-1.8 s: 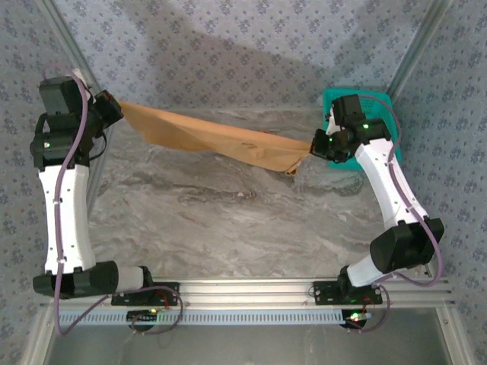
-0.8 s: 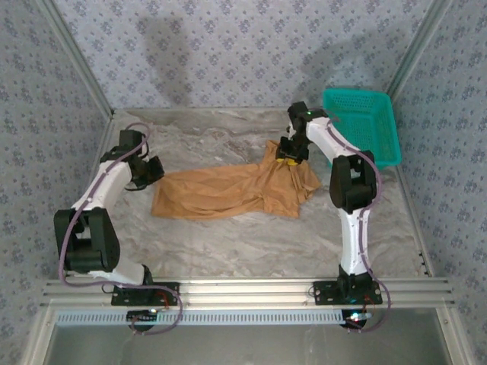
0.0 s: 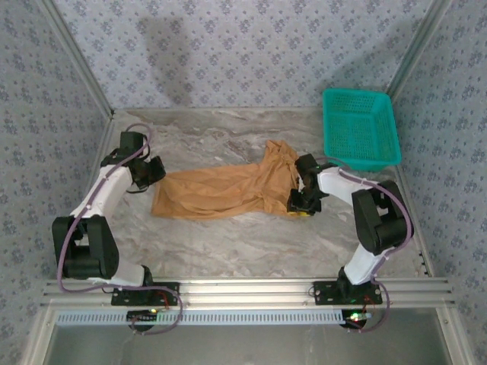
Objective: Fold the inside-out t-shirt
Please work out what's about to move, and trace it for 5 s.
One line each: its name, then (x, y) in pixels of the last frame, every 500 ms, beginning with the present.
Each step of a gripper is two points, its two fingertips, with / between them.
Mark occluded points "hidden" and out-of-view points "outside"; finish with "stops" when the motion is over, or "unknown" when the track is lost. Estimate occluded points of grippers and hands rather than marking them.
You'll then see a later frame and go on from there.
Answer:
orange t-shirt: (238, 188) (235, 151) (234, 115) (225, 154) (230, 146) (234, 152) (238, 166) (238, 179) stops
robot's left gripper: (161, 175)/(161, 175) (154, 141)/(154, 141) (88, 69)/(88, 69) (65, 77)/(65, 77) (123, 71)/(123, 71) (113, 35)/(113, 35) (154, 196)/(154, 196) (164, 218)/(165, 217) (153, 206)/(159, 201) (172, 167)/(175, 164) (183, 143)/(186, 140)
robot's right gripper: (291, 212)/(300, 214) (295, 160)/(296, 160) (374, 75)/(375, 76) (388, 89)/(389, 90) (346, 62)/(347, 62) (358, 39)/(358, 39) (305, 191)/(305, 191) (308, 230)/(308, 230) (306, 193)/(318, 201) (271, 153)/(281, 158) (287, 151)/(294, 156)

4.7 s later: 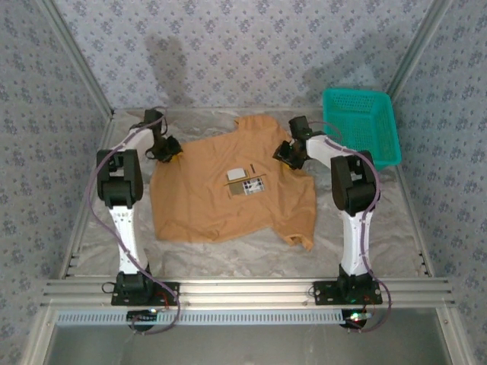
orange t-shirt: (237, 185) (237, 179) (238, 173) (238, 173) (238, 173) (238, 172) (237, 172) (237, 172) (237, 169) (236, 167) (235, 165)
robot's left gripper: (176, 157)/(179, 155) (184, 137)/(187, 135) (171, 168)/(177, 165) (163, 197)/(169, 195) (168, 195)/(168, 195) (163, 197)/(163, 197) (151, 220)/(157, 218) (175, 185)/(179, 184) (166, 163)/(170, 161) (165, 147)/(169, 145) (164, 137)/(168, 135)
robot's right gripper: (277, 158)/(285, 164) (288, 144)/(296, 149) (254, 154)/(264, 157) (248, 172)/(259, 172) (249, 174)/(260, 175) (258, 178)/(268, 179) (257, 173)/(266, 175) (266, 180)/(279, 183) (271, 178)/(285, 181) (269, 145)/(280, 149) (278, 130)/(287, 136)

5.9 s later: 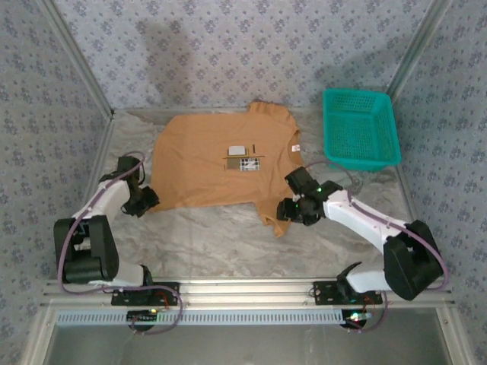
orange t-shirt: (233, 160) (233, 160) (229, 157) (218, 147) (232, 176) (236, 186) (236, 190) (236, 194) (236, 195) (235, 187) (236, 180)
robot's left gripper: (147, 211)/(154, 206) (152, 205)/(154, 203) (147, 198)/(147, 198) (86, 108)/(86, 108) (46, 93)/(46, 93) (138, 130)/(138, 130) (162, 150)/(165, 147) (161, 142)/(174, 134) (179, 167)/(190, 159) (182, 133)/(191, 126) (169, 141)/(180, 135)
robot's right gripper: (281, 216)/(296, 218) (276, 232)/(291, 234) (284, 219)/(285, 219) (336, 124)/(337, 124) (433, 98)/(434, 98) (330, 95)/(331, 95) (294, 124)/(297, 125) (282, 125)/(290, 129) (277, 162)/(285, 165) (277, 156)/(284, 160) (274, 138)/(283, 142)

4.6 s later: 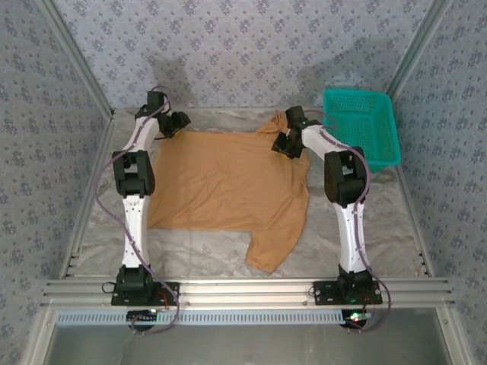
orange t-shirt: (234, 185) (236, 178) (237, 175) (237, 175) (237, 175) (237, 182) (237, 177) (236, 173) (235, 167) stops
robot's left gripper: (179, 130)/(187, 123) (165, 146)/(178, 140) (153, 213)/(164, 206) (153, 226)/(163, 218) (157, 220)/(157, 220) (151, 216)/(151, 216) (154, 198)/(154, 198) (159, 183)/(159, 183) (154, 178)/(162, 174) (172, 168)/(183, 163) (173, 179)/(182, 174)
robot's right gripper: (276, 151)/(283, 155) (275, 145)/(285, 149) (288, 215)/(299, 217) (283, 239)/(297, 241) (292, 245)/(293, 245) (298, 247)/(298, 247) (295, 199)/(296, 199) (291, 174)/(291, 174) (281, 156)/(286, 157) (281, 170)/(290, 172) (277, 174)/(283, 176)

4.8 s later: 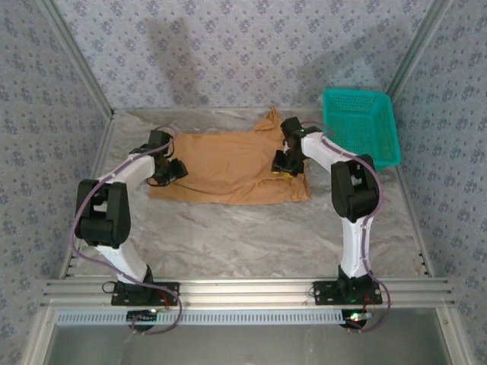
orange t-shirt: (234, 166) (234, 166) (234, 166) (234, 166) (234, 166) (234, 166) (234, 166) (234, 165) (234, 165) (233, 178) (230, 195)
robot's left gripper: (174, 179)/(183, 175) (172, 178)/(181, 173) (172, 178)/(181, 173) (174, 182)/(182, 177) (174, 183)/(182, 178) (173, 183)/(182, 178) (172, 183)/(180, 178) (172, 177)/(179, 172) (172, 183)/(178, 178) (166, 211)/(172, 205) (155, 163)/(164, 157)
robot's right gripper: (276, 172)/(285, 174) (278, 169)/(279, 169) (268, 171)/(275, 173) (277, 172)/(285, 173) (281, 175)/(289, 176) (283, 172)/(284, 172) (278, 159)/(279, 159) (264, 160)/(274, 163) (268, 177)/(278, 181) (266, 211)/(278, 212) (269, 152)/(283, 154)

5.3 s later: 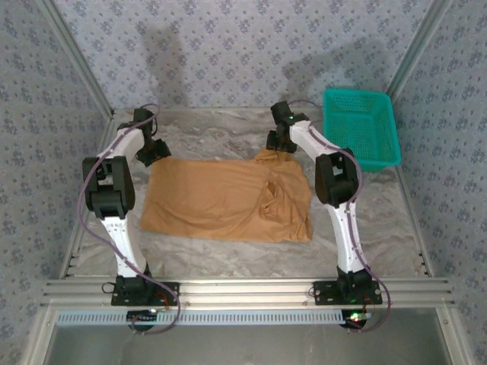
orange t-shirt: (230, 198) (230, 198) (230, 196) (228, 197) (228, 210) (228, 211) (227, 211) (227, 211) (229, 211) stops
robot's left gripper: (154, 162)/(165, 157) (155, 162)/(163, 159) (158, 159)/(158, 159) (150, 157)/(150, 157) (148, 183)/(148, 183) (154, 189)/(160, 186) (159, 202)/(165, 198) (161, 191)/(168, 187) (162, 192)/(169, 189) (179, 200)/(186, 196) (165, 179)/(171, 175)
robot's right gripper: (272, 147)/(285, 149) (271, 140)/(284, 142) (275, 135)/(275, 135) (282, 145)/(283, 145) (293, 196)/(294, 196) (285, 200)/(297, 204) (283, 207)/(293, 210) (290, 207)/(316, 212) (288, 209)/(301, 210) (299, 208)/(300, 208) (298, 200)/(300, 200)

